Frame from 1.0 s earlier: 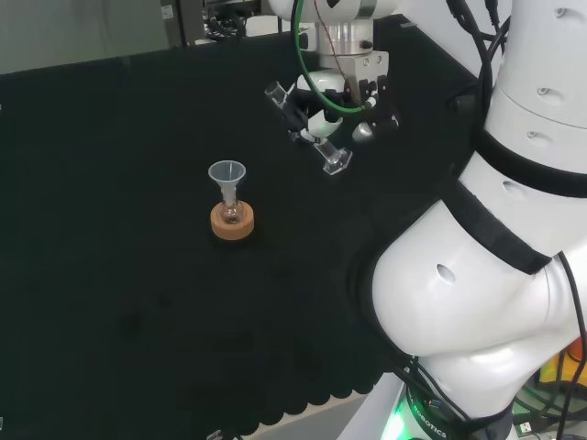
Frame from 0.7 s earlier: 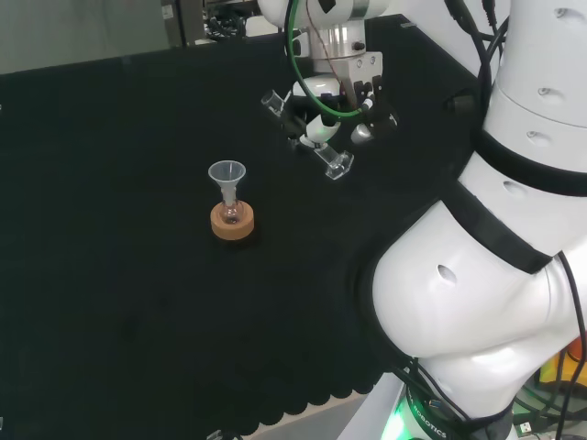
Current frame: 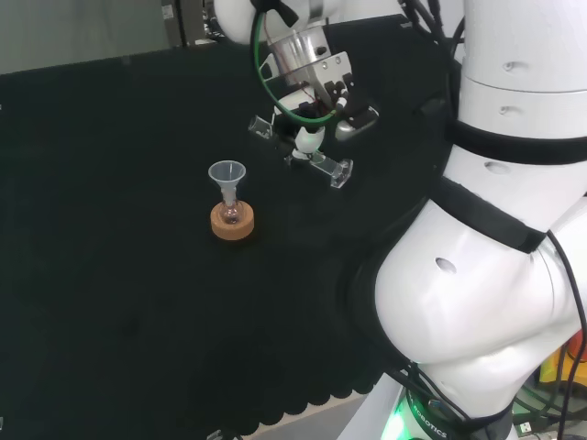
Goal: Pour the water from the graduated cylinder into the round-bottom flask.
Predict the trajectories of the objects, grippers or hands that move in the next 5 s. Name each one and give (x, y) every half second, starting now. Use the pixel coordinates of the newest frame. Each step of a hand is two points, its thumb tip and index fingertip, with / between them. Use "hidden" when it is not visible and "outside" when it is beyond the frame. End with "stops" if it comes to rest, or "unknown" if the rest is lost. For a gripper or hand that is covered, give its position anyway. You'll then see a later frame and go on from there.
clear graduated cylinder: (298, 148) (295, 152) (293, 157) (291, 161) (289, 164) (290, 164) (290, 162) stops
black and white robot hand: (291, 162)/(279, 137) (291, 167)/(274, 142) (290, 171)/(271, 148) (289, 174)/(269, 152) (288, 177)/(267, 157) (288, 177)/(267, 158) (288, 175)/(265, 155) (287, 172)/(264, 153) (290, 172)/(266, 154) stops

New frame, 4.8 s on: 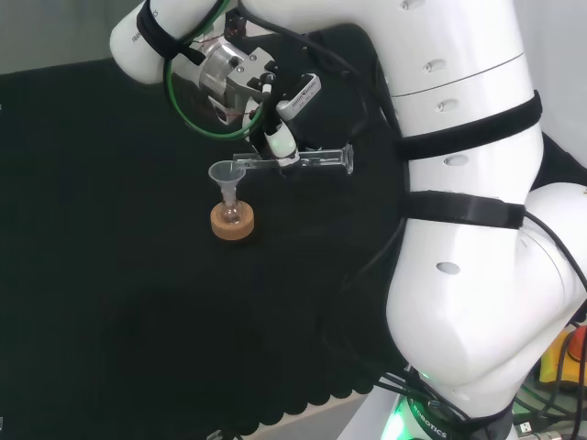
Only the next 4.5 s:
clear graduated cylinder: (292, 159) (293, 159) (293, 159) (292, 157) (290, 157) (288, 156) (285, 155) (282, 148) (282, 143) (285, 137)
black and white robot hand: (292, 172)/(268, 154) (293, 171)/(270, 154) (293, 171)/(270, 153) (292, 169)/(268, 153) (291, 169)/(266, 152) (289, 168)/(264, 152) (285, 167)/(261, 151) (279, 160)/(257, 143) (280, 155)/(257, 136) (283, 150)/(262, 129)

